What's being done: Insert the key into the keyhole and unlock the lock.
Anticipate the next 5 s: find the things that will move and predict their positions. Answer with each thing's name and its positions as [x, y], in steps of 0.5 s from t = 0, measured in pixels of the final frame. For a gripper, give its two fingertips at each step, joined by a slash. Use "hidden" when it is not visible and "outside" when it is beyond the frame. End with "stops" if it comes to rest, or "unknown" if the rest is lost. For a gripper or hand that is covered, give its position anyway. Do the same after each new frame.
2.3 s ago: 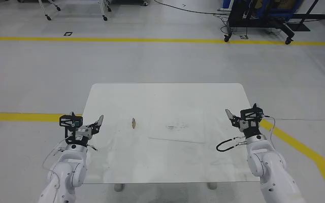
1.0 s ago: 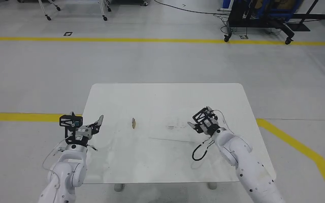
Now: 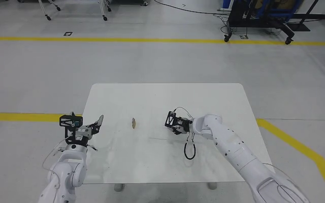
small silver key: hidden hidden [171, 113] [172, 113] [172, 109] [170, 107] [165, 108] [163, 109] [160, 109] [158, 109] [157, 106]
robot's left gripper: [73, 113]/[106, 117] [73, 113]/[106, 117] [73, 113]/[106, 117] [73, 113]/[106, 117] [131, 110]/[140, 119] [147, 114]/[148, 118] [153, 113]/[154, 118] [156, 111]/[157, 112] [157, 111]/[158, 111] [158, 111]/[158, 111] [155, 108]/[155, 108]
robot's right gripper: [167, 128]/[169, 123] [167, 123]/[167, 123] [166, 114]/[166, 114] [172, 111]/[172, 111] [173, 108]/[173, 108] [174, 102]/[174, 102] [168, 102]/[168, 102] [160, 106]/[160, 106] [159, 106]/[159, 106] [161, 105]/[161, 105] [164, 109]/[163, 105]

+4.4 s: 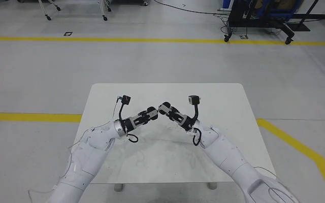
small silver key: [158, 110] [157, 107] [159, 109] [166, 122] [169, 129] [170, 131] [171, 130] [176, 124] [182, 116] [186, 111] [186, 111]
robot's left gripper: [158, 111]/[158, 111] [155, 108]/[155, 108] [156, 109]/[156, 109] [166, 124]/[166, 124] [169, 132]/[169, 132] [169, 131]/[169, 131] [169, 131]/[170, 131] [158, 118]/[166, 124] [156, 114]/[164, 123] [117, 114]/[140, 130] [126, 115]/[143, 125]
robot's right gripper: [160, 105]/[160, 105] [163, 108]/[162, 105] [162, 112]/[167, 105] [173, 134]/[177, 119] [171, 128]/[171, 125] [170, 129]/[170, 128] [170, 130]/[170, 130] [179, 121]/[179, 121] [188, 110]/[188, 110] stops

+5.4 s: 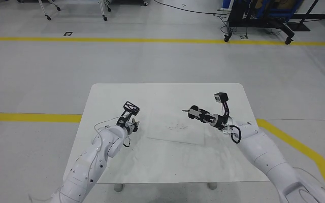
small silver key: [186, 111] [186, 111] [186, 111] [186, 111] [186, 111] [182, 108] [175, 104] [171, 105] [170, 102] [171, 101] [177, 100]
brass padlock: [134, 123] [134, 123] [136, 124] [138, 122] [142, 118] [145, 118] [150, 118] [156, 116] [159, 112] [160, 113] [163, 110]
robot's left gripper: [130, 117]/[140, 123] [131, 118]/[138, 122] [134, 120]/[136, 121] [135, 120]/[135, 121] [142, 114]/[142, 114] [145, 116]/[146, 116] [149, 113]/[149, 113] [158, 109]/[158, 109] [163, 108]/[163, 108] [163, 109]/[163, 108] [169, 108]/[169, 108]
robot's right gripper: [188, 110]/[188, 110] [188, 110]/[188, 110] [188, 110]/[188, 110] [188, 110]/[188, 110] [188, 110]/[188, 110] [179, 110]/[179, 110] [178, 103]/[178, 103] [173, 106]/[173, 106] [171, 101]/[171, 101] [173, 99]/[173, 99] [179, 100]/[179, 100]

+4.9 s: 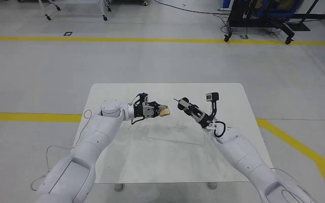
small silver key: [177, 100] [176, 100] [173, 108] [169, 111] stops
brass padlock: [164, 111] [157, 104] [159, 103] [160, 103] [161, 105] [161, 106] [161, 106] [161, 106] [162, 107] stops
robot's left gripper: [169, 108]/[169, 108] [160, 100]/[160, 100] [161, 99]/[161, 99] [162, 100]/[162, 100] [162, 101]/[162, 100] [163, 102]/[163, 102] [162, 101]/[162, 101] [163, 102]/[163, 102] [163, 102]/[163, 102] [163, 102]/[163, 102] [165, 106]/[165, 106]
robot's right gripper: [179, 100]/[179, 100] [178, 101]/[178, 101] [175, 108]/[175, 108] [173, 111]/[173, 111] [170, 112]/[170, 112] [169, 110]/[169, 110] [171, 109]/[171, 109] [170, 109]/[170, 109] [169, 109]/[169, 109] [165, 111]/[165, 111] [170, 110]/[170, 110]

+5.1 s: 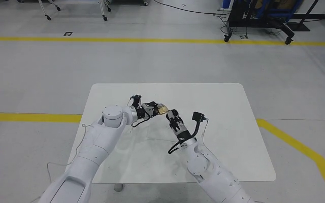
robot's right gripper: [169, 110]/[169, 110] [167, 113]/[167, 113] [169, 115]/[170, 115] [171, 115]/[171, 115] [170, 113]/[170, 113] [168, 112]/[168, 113] [164, 114]/[164, 114] [166, 112]/[166, 112] [168, 115]/[168, 115] [169, 115]/[169, 115] [169, 112]/[170, 117]

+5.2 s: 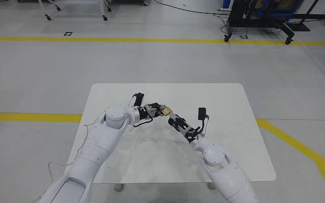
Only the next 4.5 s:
brass padlock: [166, 110] [166, 108] [165, 106] [164, 104] [162, 103] [161, 104] [162, 104] [162, 104] [163, 106] [167, 111]
robot's left gripper: [167, 107]/[167, 107] [167, 107]/[167, 106] [167, 106]/[167, 105] [164, 99]/[164, 99] [164, 99]/[164, 99] [164, 99]/[164, 99] [164, 99]/[164, 99] [164, 99]/[164, 99] [164, 98]/[164, 98] [167, 104]/[167, 104]
robot's right gripper: [169, 112]/[171, 117] [172, 115]/[172, 116] [170, 112]/[170, 117] [176, 112]/[169, 121] [172, 106]/[165, 116] [168, 108]/[164, 113] [166, 109]/[164, 111] [166, 110]/[165, 111] [169, 109]/[167, 111] [211, 101]/[192, 113]

